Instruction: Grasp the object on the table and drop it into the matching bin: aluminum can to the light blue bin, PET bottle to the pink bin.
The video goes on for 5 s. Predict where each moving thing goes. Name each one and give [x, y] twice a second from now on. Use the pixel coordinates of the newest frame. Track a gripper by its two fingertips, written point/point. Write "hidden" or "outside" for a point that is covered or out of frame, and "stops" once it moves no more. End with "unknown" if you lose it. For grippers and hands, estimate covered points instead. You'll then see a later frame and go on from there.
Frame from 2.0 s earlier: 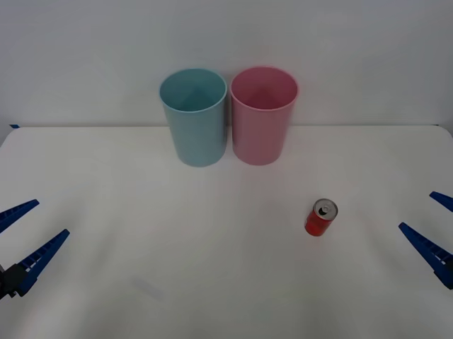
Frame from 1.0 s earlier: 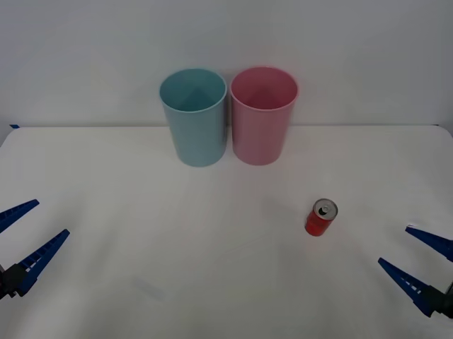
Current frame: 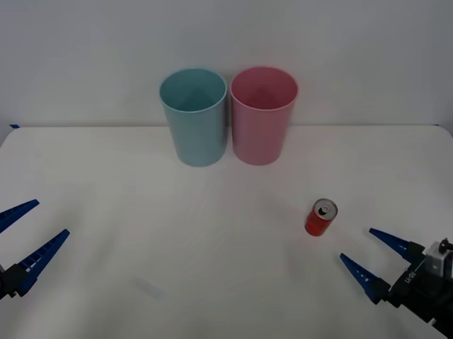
red aluminum can: [321, 217] [321, 217] [321, 217] [321, 217] [320, 216] [318, 215] [317, 205] [317, 187] [314, 166] [300, 123] [268, 86]
right gripper: [341, 255]/[370, 230] [320, 244]/[351, 220] [303, 233]/[336, 212] [296, 225]/[330, 204] [294, 219]/[325, 201] [300, 216]/[322, 204] [302, 205]/[320, 196] [300, 188]/[319, 179] [296, 167]/[316, 159] [280, 124]/[300, 116] [248, 88]/[268, 79]

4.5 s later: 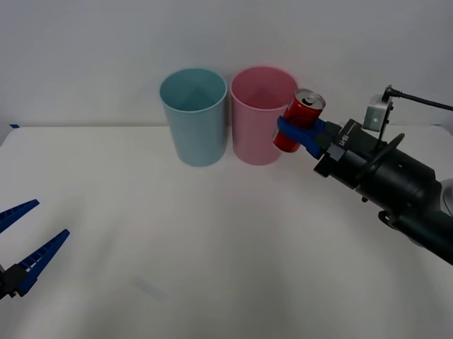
red aluminum can: [299, 120] [266, 84] [240, 59] [216, 46] [197, 49] hidden hidden hidden hidden hidden hidden
right gripper: [279, 121]/[299, 113] [246, 86]/[266, 77] [220, 62]/[242, 52] [199, 49]/[220, 39] [181, 52]/[201, 41] [173, 53]/[201, 38] [166, 54]/[203, 35] [174, 65]/[214, 42] [198, 88]/[234, 59] [231, 114]/[263, 79] [281, 147]/[308, 107]

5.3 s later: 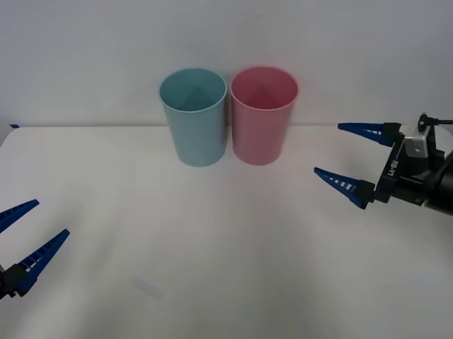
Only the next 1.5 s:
right gripper: [315, 169]/[338, 126] [365, 198]/[388, 155] [396, 218]/[421, 179] [417, 234]/[444, 197]

